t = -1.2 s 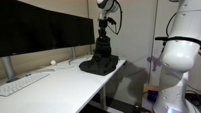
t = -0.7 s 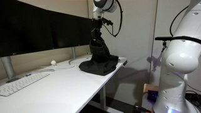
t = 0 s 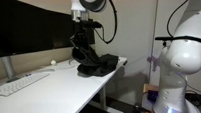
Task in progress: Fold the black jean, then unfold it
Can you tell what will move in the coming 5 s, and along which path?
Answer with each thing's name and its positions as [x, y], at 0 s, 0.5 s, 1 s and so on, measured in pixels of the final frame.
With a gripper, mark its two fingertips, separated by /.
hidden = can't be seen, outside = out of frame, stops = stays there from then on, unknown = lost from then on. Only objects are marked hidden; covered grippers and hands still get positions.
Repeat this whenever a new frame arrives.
black jeans: [95, 63] [85, 65] [71, 69] [58, 76] [56, 81] [58, 83] [60, 86] [60, 87] stops
gripper: [80, 52]/[79, 52] [66, 58]/[64, 58] [47, 62]/[44, 63] [24, 68]/[22, 69] [15, 79]/[12, 81] [15, 94]/[12, 95] [14, 100]/[12, 102] [17, 98]/[1, 109] [16, 89]/outside [4, 73]/outside [10, 50]/outside

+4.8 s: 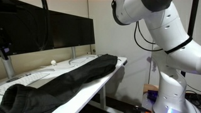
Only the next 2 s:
gripper: [5, 59]/outside [26, 37]/outside [60, 28]/[41, 29] [87, 30]/[76, 31] [102, 37]/[95, 38]

